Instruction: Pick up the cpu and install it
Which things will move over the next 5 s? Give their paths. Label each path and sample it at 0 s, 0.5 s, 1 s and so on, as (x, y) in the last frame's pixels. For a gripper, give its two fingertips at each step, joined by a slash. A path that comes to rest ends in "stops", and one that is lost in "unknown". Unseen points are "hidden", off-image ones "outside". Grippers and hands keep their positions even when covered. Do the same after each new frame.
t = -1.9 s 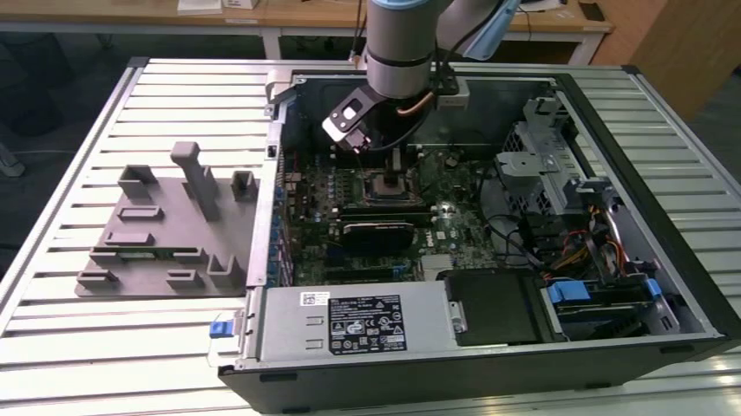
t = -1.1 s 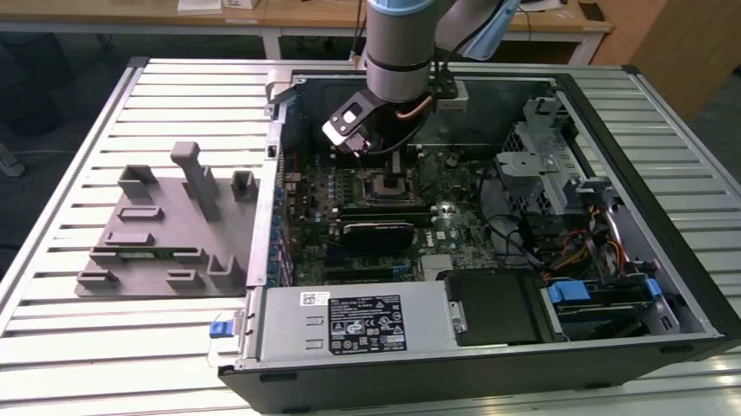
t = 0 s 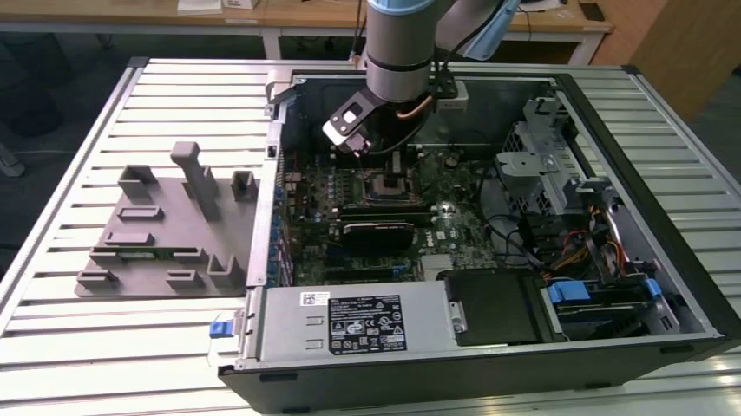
gripper: (387, 188)/(387, 188) (388, 183)/(388, 182) (389, 174)/(389, 174) (391, 165)/(391, 165) (392, 160)/(392, 160) (392, 160)/(392, 160) (392, 160)/(392, 160) (392, 159)/(392, 159) (392, 158)/(392, 158) (394, 158)/(394, 158) (399, 158)/(399, 158)

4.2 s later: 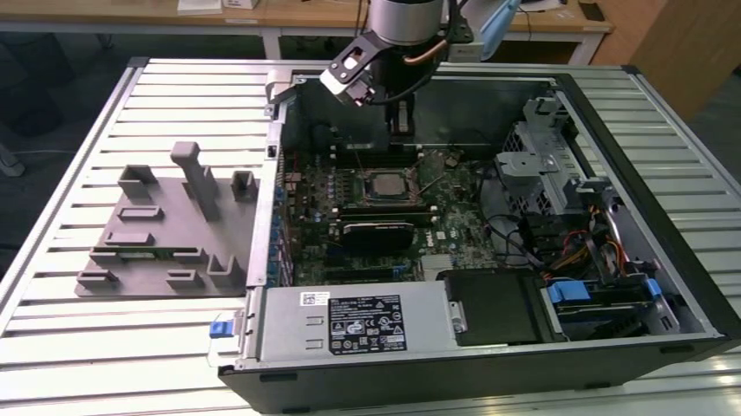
gripper: (392, 158)/(392, 158) (396, 158)/(396, 158) (402, 158)/(402, 158) (411, 158)/(411, 158) (419, 158)/(419, 158) (425, 158)/(425, 158) (432, 159)/(432, 159) (440, 161)/(440, 160) (448, 162)/(448, 162) (451, 164)/(451, 164) (450, 168)/(450, 168)

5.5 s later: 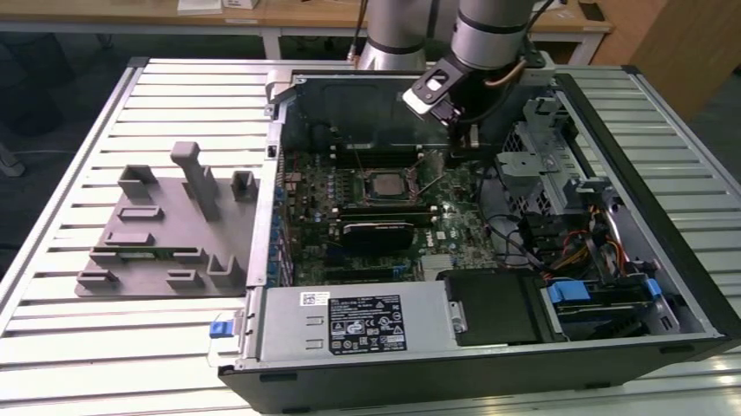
metal CPU socket retention frame: (428, 172) (424, 172) (419, 171) (414, 170) (411, 170) (411, 170) (400, 177) (389, 185) stops
gripper: (448, 170)/(448, 170) (441, 170)/(441, 170) (435, 170)/(435, 170) (426, 170)/(426, 170) (423, 170)/(423, 170) (423, 171)/(423, 170) (419, 171)/(419, 171) (417, 171)/(417, 171) stops

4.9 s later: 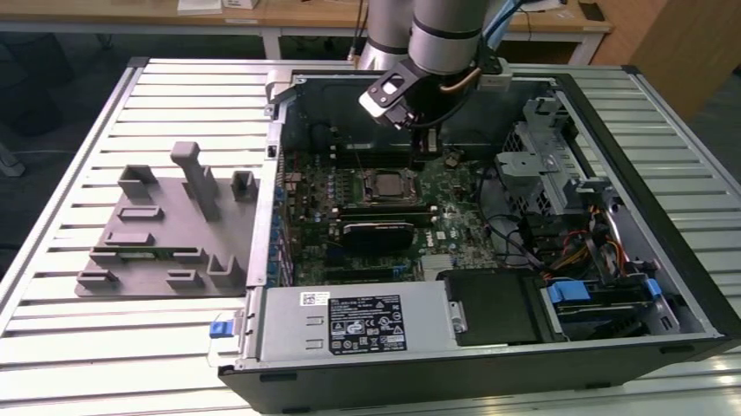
gripper: (413, 174)/(413, 173) (409, 176)/(409, 176) (404, 179)/(404, 179) (399, 182)/(399, 182) (394, 184)/(394, 184) stops

